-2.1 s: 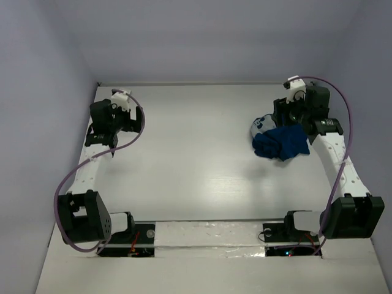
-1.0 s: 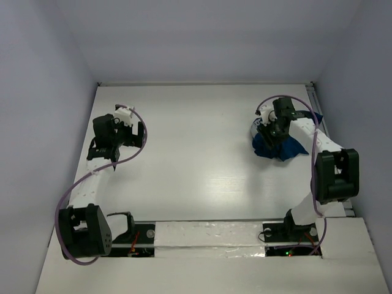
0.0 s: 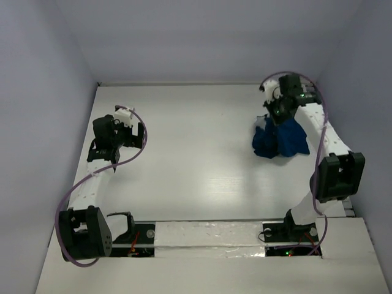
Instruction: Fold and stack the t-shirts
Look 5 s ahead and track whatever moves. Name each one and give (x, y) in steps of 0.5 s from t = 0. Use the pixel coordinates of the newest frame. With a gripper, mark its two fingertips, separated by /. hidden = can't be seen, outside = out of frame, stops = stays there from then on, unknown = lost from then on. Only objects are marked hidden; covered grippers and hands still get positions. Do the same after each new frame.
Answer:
blue printed t-shirt: (283, 133) (288, 106) (329, 134) (292, 139) (253, 159) (235, 231) (234, 236) (234, 236) (234, 236) (234, 236) (233, 208)
robot's left gripper: (123, 129)/(144, 135) (121, 125)/(144, 133) (120, 124)/(144, 132) (119, 121)/(143, 130) (119, 121)/(143, 128) (120, 121)/(144, 129) (122, 122)/(145, 129) stops
robot's right gripper: (273, 121)/(273, 121) (309, 72)/(309, 72) (346, 47)/(346, 47) (306, 54)/(306, 54) (281, 85)/(290, 78) (247, 143)/(255, 134) (256, 192)/(259, 180) (249, 204)/(251, 194) (244, 198)/(248, 188) (245, 199)/(247, 194) (228, 141)/(228, 141)

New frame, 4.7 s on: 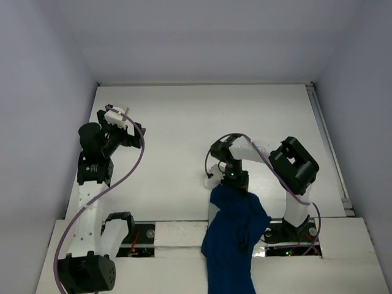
blue printed t-shirt: (234, 236) (232, 185) (231, 155) (231, 155) (232, 156) (232, 156) (230, 155) (225, 154) (220, 152) (211, 149) (210, 144)
robot's left gripper: (121, 119)/(145, 128) (125, 120)/(148, 128) (157, 124)/(175, 137) (200, 153)/(209, 172) (199, 162)/(210, 181) (204, 174)/(212, 192) (206, 179)/(212, 193) (207, 181)/(208, 182) (196, 165)/(197, 167) (164, 145)/(165, 146) (152, 138)/(153, 140)
robot's right gripper: (245, 195)/(245, 195) (240, 103)/(240, 103) (253, 139)/(255, 137) (266, 132)/(267, 131) (262, 135)/(263, 134) (261, 135)/(262, 134) (260, 136)/(261, 135) (250, 143)/(253, 140) (245, 148)/(249, 143) (248, 137)/(248, 137) (281, 119)/(281, 119)

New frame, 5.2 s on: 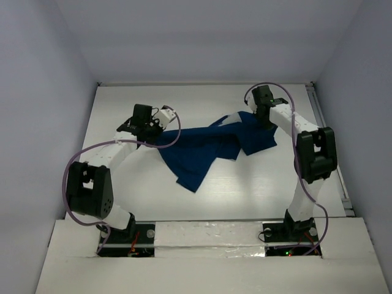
blue printed t-shirt: (213, 143) (213, 143) (213, 144) (213, 144) (213, 144) (213, 144) (212, 143) (208, 140) (212, 135) (236, 153) (215, 142)
robot's left gripper: (155, 135)/(156, 136) (159, 131)/(160, 132) (161, 132)/(162, 133) (161, 134)/(162, 135) (161, 135)/(162, 136) (161, 135)/(162, 136) (160, 133)/(161, 134) (155, 124)/(157, 126) (140, 99)/(142, 101) (116, 109)/(119, 111) (146, 77)/(148, 78)
robot's right gripper: (275, 125)/(276, 125) (252, 131)/(256, 127) (248, 155)/(252, 149) (245, 155)/(250, 147) (242, 158)/(248, 150) (243, 157)/(246, 153) (247, 153)/(247, 153) (269, 115)/(269, 115) (303, 105)/(303, 105) (359, 103)/(359, 103) (280, 58)/(280, 58)

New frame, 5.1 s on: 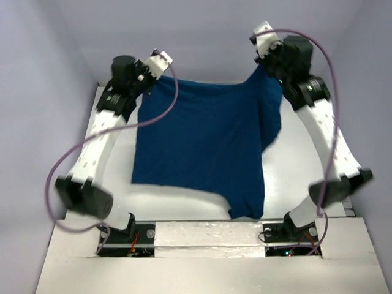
blue printed t-shirt: (211, 140) (216, 58) (212, 110) (209, 130) (206, 142) (204, 149) stops
robot's left gripper: (150, 74)/(152, 75) (137, 33)/(139, 34) (150, 113)/(151, 115) (153, 145)/(154, 146) (147, 164)/(151, 173) (141, 147)/(151, 164) (145, 132)/(158, 145) (147, 134)/(160, 148) stops
robot's right gripper: (271, 54)/(271, 54) (295, 27)/(295, 27) (267, 106)/(267, 106) (260, 168)/(260, 168) (265, 192)/(267, 185) (253, 160)/(258, 149) (236, 128)/(243, 121) (244, 138)/(251, 132) (241, 143)/(247, 137) (246, 144)/(246, 144) (267, 142)/(267, 142)

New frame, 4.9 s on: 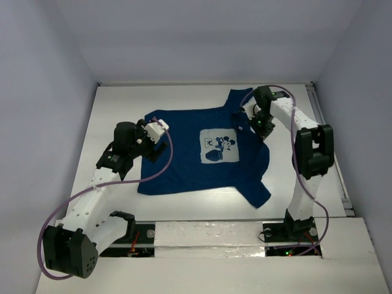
blue printed t-shirt: (206, 149) (209, 148) (214, 151) (214, 151) (214, 151) (214, 151) (209, 149) (198, 145) (195, 143) stops
robot's left gripper: (149, 135)/(162, 149) (149, 136)/(162, 150) (149, 136)/(163, 150) (158, 135)/(160, 136) (162, 115)/(163, 115) (164, 118)/(166, 119) (155, 116)/(156, 117) (138, 115)/(140, 116) (147, 120)/(149, 120) (149, 118)/(152, 119) (144, 118)/(146, 119)
robot's right gripper: (261, 142)/(261, 142) (276, 161)/(276, 161) (283, 159)/(287, 156) (264, 107)/(264, 107) (248, 117)/(248, 117) (247, 119)/(247, 119) (249, 124)/(249, 124) (251, 123)/(252, 123) (251, 100)/(258, 97) (240, 123)/(241, 122) (241, 132)/(241, 132)

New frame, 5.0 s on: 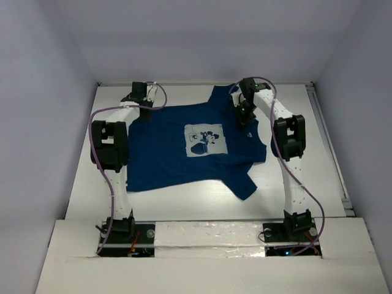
blue printed t-shirt: (195, 143) (199, 150) (201, 154) (201, 154) (201, 154) (201, 154) (201, 154) (201, 154) (201, 154) (204, 154) (206, 154)
robot's left gripper: (144, 118)/(146, 119) (145, 127)/(147, 127) (146, 128)/(148, 128) (146, 125)/(148, 126) (145, 129)/(148, 130) (145, 127)/(148, 128) (146, 124)/(149, 125) (146, 124)/(149, 125) (146, 124)/(149, 125) (147, 125)/(150, 126) (147, 128)/(150, 129)
robot's right gripper: (240, 130)/(241, 130) (248, 153)/(249, 153) (247, 118)/(252, 116) (253, 123)/(259, 121) (255, 124)/(261, 121) (252, 129)/(258, 127) (254, 127)/(258, 125) (254, 127)/(258, 125) (256, 127)/(256, 127) (271, 134)/(271, 134) (275, 138)/(276, 138)

